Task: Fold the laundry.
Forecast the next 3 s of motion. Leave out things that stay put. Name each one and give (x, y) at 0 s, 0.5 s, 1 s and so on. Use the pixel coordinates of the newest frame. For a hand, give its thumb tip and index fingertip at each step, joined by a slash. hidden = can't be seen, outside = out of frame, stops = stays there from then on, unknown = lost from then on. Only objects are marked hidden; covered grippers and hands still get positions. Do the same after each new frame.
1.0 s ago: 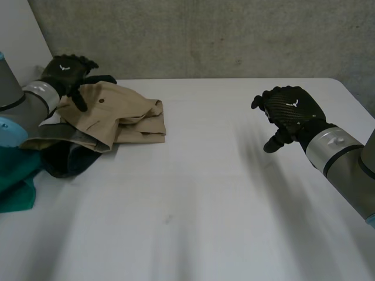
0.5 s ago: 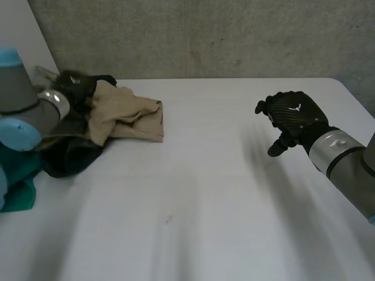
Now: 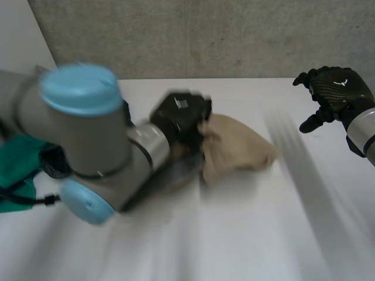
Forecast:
khaki shorts: (202, 155) (206, 178) (205, 169) (203, 137) (205, 155) stops
left black-gloved robot hand: (197, 145)/(208, 116) (175, 146)/(200, 91) (165, 159)/(185, 128) (164, 135)/(176, 95) (149, 168)/(164, 104) (143, 210)/(159, 159) (165, 201)/(173, 164)
right black-gloved robot hand: (302, 129)/(294, 84) (276, 173)/(260, 121) (241, 196)/(229, 161) (259, 98)/(246, 67) (274, 118)/(271, 58) (251, 202)/(237, 150) (226, 202)/(219, 162)

